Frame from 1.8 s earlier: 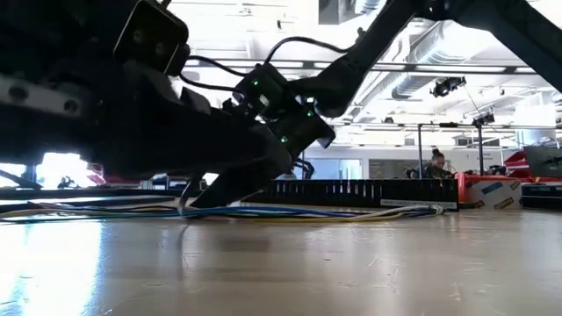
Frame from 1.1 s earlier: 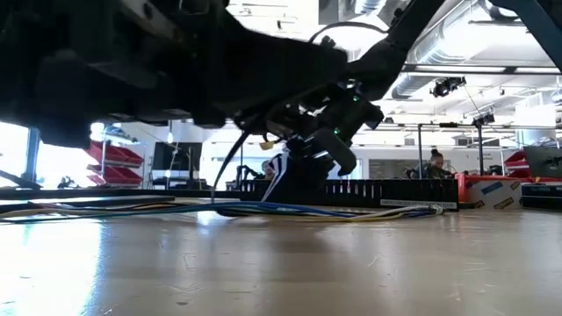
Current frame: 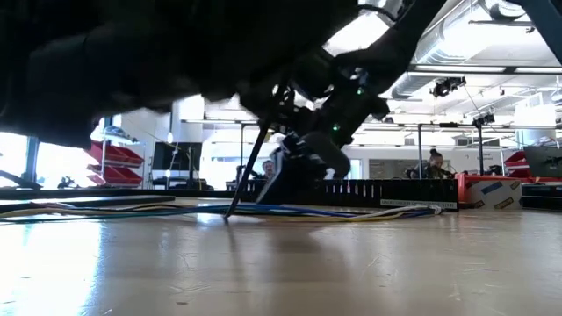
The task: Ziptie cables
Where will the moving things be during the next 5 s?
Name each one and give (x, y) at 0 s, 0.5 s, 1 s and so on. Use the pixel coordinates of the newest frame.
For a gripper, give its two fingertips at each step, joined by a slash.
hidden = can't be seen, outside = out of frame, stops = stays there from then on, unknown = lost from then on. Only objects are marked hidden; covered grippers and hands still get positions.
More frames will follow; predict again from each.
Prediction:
multicolored cable bundle: (224, 211) (224, 211) (230, 212) (240, 212) (249, 212) (249, 212) (245, 207) (227, 187) (215, 187) (207, 200) (198, 210)
black zip tie: (255, 156) (258, 150) (274, 148) (296, 150) (314, 149) (314, 139) (320, 153) (302, 183) (272, 185) (236, 167) (202, 152)
robot's left gripper: outside outside outside outside outside outside (410, 111)/(410, 111) (357, 280)/(357, 280) (359, 244)/(359, 244) (329, 29)/(329, 29) outside
robot's right gripper: (265, 216)/(265, 216) (220, 184)/(220, 184) (242, 229)/(242, 229) (281, 225)/(281, 225) (305, 199)/(305, 199) (323, 194)/(315, 193) (310, 221)/(308, 220) (244, 154)/(244, 154) (238, 183)/(237, 182) (333, 179)/(314, 176) (362, 228)/(353, 225)

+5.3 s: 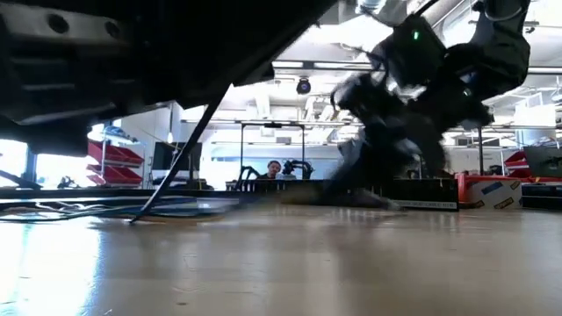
black zip tie: (189, 147) (195, 147) (197, 141) (211, 143) (225, 144) (236, 142) (370, 165) (452, 224) (448, 215) (439, 201) (409, 194)
robot's left gripper: outside (351, 0)/(351, 0) outside (347, 10)/(347, 10) (348, 34)/(348, 34) (344, 55)/(342, 45) outside (229, 61)/(220, 51) (225, 178)/(228, 184) (224, 233)/(229, 240) (239, 209)/(239, 209)
robot's right gripper: (315, 192)/(315, 192) (297, 170)/(297, 170) (361, 77)/(330, 88) outside outside/(285, 1) outside outside outside outside outside outside

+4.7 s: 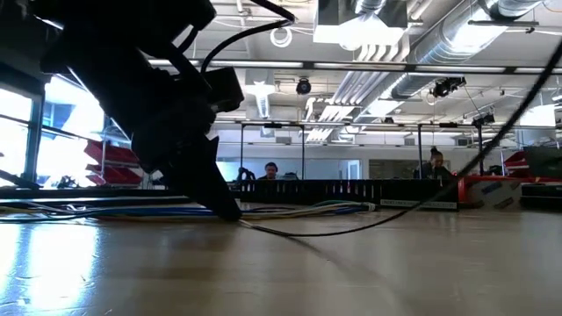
multicolored cable bundle: (187, 212) (196, 214) (206, 216) (213, 216) (213, 214) (213, 215) (214, 216) stops
black zip tie: (435, 195) (387, 193) (340, 190) (300, 187) (284, 185) (277, 184) (273, 189) (266, 200) (258, 211) stops
robot's left gripper: (225, 234)/(226, 236) (263, 174)/(263, 174) (269, 161)/(270, 161) (270, 158)/(273, 154) (300, 170)/(307, 172) (313, 135)/(316, 136) (304, 127)/(304, 127) (285, 192)/(285, 192) (280, 200)/(280, 200) (279, 205)/(279, 205) (279, 205)/(279, 205)
robot's right gripper: outside outside (344, 45)/(344, 45) (314, 124)/(314, 124) (291, 88)/(291, 88) (290, 87)/(290, 87) (291, 63)/(287, 69) (265, 123)/(272, 128) (245, 203)/(253, 208) (239, 204)/(245, 210) (240, 207)/(240, 207)

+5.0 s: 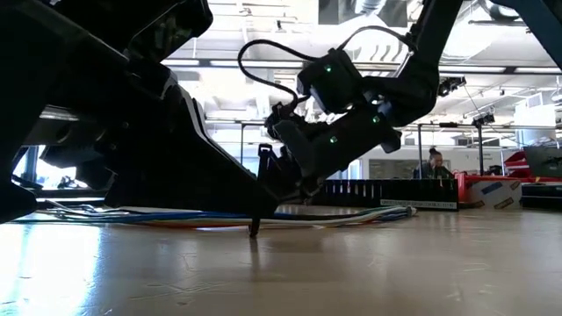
multicolored cable bundle: (214, 219) (215, 219) (217, 219) (219, 220) (221, 220) (223, 220) (227, 220) (231, 220) (235, 220) (243, 222) (263, 223)
black zip tie: (256, 213) (270, 189) (287, 181) (303, 174) (313, 169) (318, 166) (322, 161) (323, 156) (322, 151) (323, 148) (328, 137)
robot's left gripper: (279, 205)/(279, 205) (269, 149)/(269, 149) (268, 120)/(268, 120) (278, 124)/(278, 124) (326, 119)/(326, 119) (345, 111)/(345, 111) (347, 112)/(347, 112) (347, 113)/(347, 113) (347, 113)/(347, 113) (349, 112)/(349, 112) (369, 85)/(369, 85)
robot's right gripper: (240, 207)/(240, 207) (222, 175)/(222, 175) (231, 156)/(231, 156) (308, 150)/(308, 150) (325, 139)/(325, 139) (318, 130)/(318, 130) (318, 125)/(318, 125) (318, 117)/(318, 117) (318, 114)/(318, 114) (318, 99)/(318, 99) (328, 93)/(328, 93)

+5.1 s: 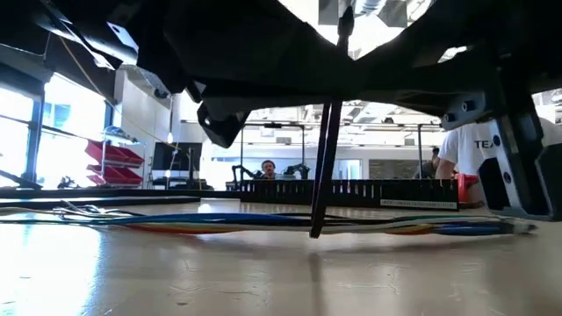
multicolored cable bundle: (268, 223) (266, 227) (266, 227) (266, 227) (266, 227) (258, 219) (250, 211) stops
black zip tie: (329, 133) (313, 158) (310, 159) (306, 161) (305, 162) (305, 149) (306, 135) (301, 133) (295, 135) stops
robot's left gripper: (369, 86)/(369, 86) (347, 80)/(347, 80) (342, 80)/(342, 80) (338, 89)/(338, 89) (337, 91)/(337, 91) (332, 87)/(332, 87) (336, 81)/(336, 81) (331, 78)/(331, 78) (323, 85)/(323, 85) stops
robot's right gripper: (331, 88)/(331, 88) (330, 57)/(330, 57) (301, 116)/(303, 110) (311, 210)/(317, 209) (300, 213)/(300, 219) (302, 199)/(302, 199) (300, 141)/(300, 141) (282, 168)/(282, 168) (279, 145)/(279, 145) (279, 133)/(279, 133) (278, 138)/(278, 138)

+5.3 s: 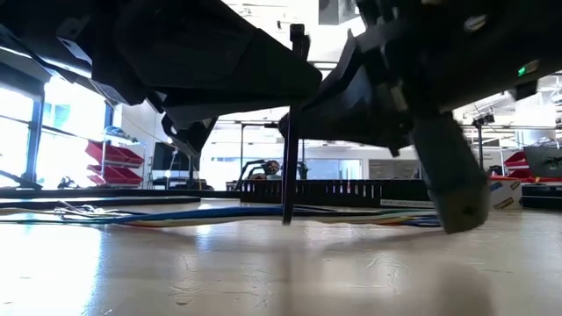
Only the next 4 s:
multicolored cable bundle: (249, 213) (249, 204) (249, 205) (249, 211) (249, 214) (249, 211) (249, 200) (249, 196) (248, 195)
black zip tie: (292, 132) (292, 123) (292, 121) (295, 126) (295, 132) (294, 126) (297, 117) (292, 118) (273, 115)
robot's left gripper: (322, 85)/(322, 85) (322, 85)/(322, 84) (324, 87)/(324, 87) (327, 91)/(327, 91) (327, 88)/(327, 88) (326, 89)/(326, 89) (329, 89)/(329, 89) (333, 93)/(333, 93) (278, 111)/(278, 111)
robot's right gripper: (281, 130)/(281, 130) (282, 121)/(282, 121) (279, 115)/(279, 115) (282, 123)/(282, 123) (282, 131)/(282, 131) (282, 118)/(282, 118) (286, 110)/(286, 110) (282, 93)/(282, 93) (280, 80)/(280, 80)

